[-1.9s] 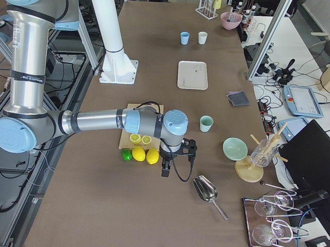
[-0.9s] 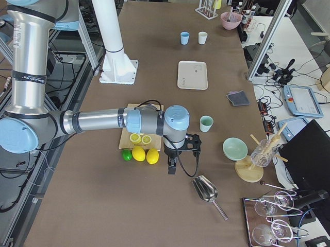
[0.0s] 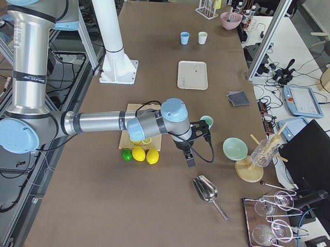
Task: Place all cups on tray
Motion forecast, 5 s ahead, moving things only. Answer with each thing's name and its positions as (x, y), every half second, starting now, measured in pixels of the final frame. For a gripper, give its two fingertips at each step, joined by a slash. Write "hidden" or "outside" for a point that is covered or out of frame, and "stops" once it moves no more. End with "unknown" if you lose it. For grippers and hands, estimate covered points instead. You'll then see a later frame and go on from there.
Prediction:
cream cup: (203, 38) (203, 38) (203, 38) (203, 38) (203, 38) (203, 39) (203, 44) (201, 53) (202, 61) stops
robot's left gripper: outside outside (206, 11)/(204, 15) (206, 26)/(205, 30) (202, 33)/(202, 35) (202, 36)/(202, 36) (204, 40)/(204, 40) (200, 53)/(200, 53) (200, 55)/(200, 57) (202, 43)/(203, 48) (196, 26)/(195, 31)
robot's right gripper: (187, 147)/(192, 164) (196, 141)/(201, 158) (205, 118)/(207, 131) (204, 111)/(205, 123) stops

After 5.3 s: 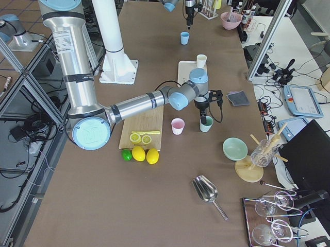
blue cup: (185, 38) (185, 38) (186, 39) (187, 39) (188, 41) (188, 49) (187, 56) (187, 62) stops
robot's left gripper: (191, 23)/(188, 28) (188, 25)/(185, 29) (186, 28)/(184, 32) (185, 32)/(184, 33) (190, 35)/(190, 35) (189, 46)/(189, 47) (188, 55)/(188, 55) (189, 52)/(189, 56) (199, 32)/(198, 37) (200, 26)/(199, 31) (201, 25)/(199, 30)
robot's right gripper: (204, 111)/(204, 123) (204, 110)/(204, 123) (204, 111)/(204, 123) (204, 111)/(204, 123) (204, 111)/(204, 123) (204, 111)/(204, 123) (204, 111)/(204, 123) (204, 110)/(205, 123) (208, 114)/(210, 126) (208, 119)/(210, 131) (204, 122)/(205, 131)

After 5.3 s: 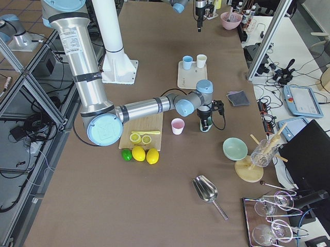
green cup: (206, 124) (209, 110) (208, 93) (204, 82) (203, 81) stops
pink cup: (178, 126) (178, 126) (178, 126) (178, 126) (178, 126) (178, 126) (178, 126) (178, 126) (179, 126) (181, 114) (182, 94)
robot's right gripper: (203, 124)/(204, 130) (207, 119)/(207, 120) (208, 94)/(208, 95) (200, 80)/(200, 80) (201, 76)/(200, 82) (197, 83)/(196, 94) (185, 104)/(185, 115) (177, 121)/(178, 134) (180, 127)/(181, 134) (185, 120)/(185, 120) (188, 90)/(188, 90)

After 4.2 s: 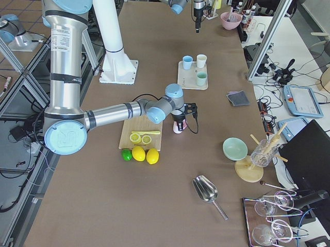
pink cup: (179, 126) (181, 106) (183, 86) (184, 73) (184, 76) stops
robot's left gripper: (199, 26)/(197, 31) (199, 26)/(197, 31) (199, 27)/(197, 32) (199, 27)/(197, 32) (199, 27)/(197, 31) (199, 24)/(197, 29) (201, 9)/(199, 14) outside outside outside/(186, 1) outside/(186, 0)
robot's right gripper: (181, 128)/(182, 130) (188, 108)/(188, 109) (186, 80)/(186, 81) (186, 73)/(186, 74) (188, 70)/(187, 76) (196, 77)/(196, 85) (208, 99)/(209, 109) (202, 137)/(207, 152) (178, 163)/(178, 181) stops

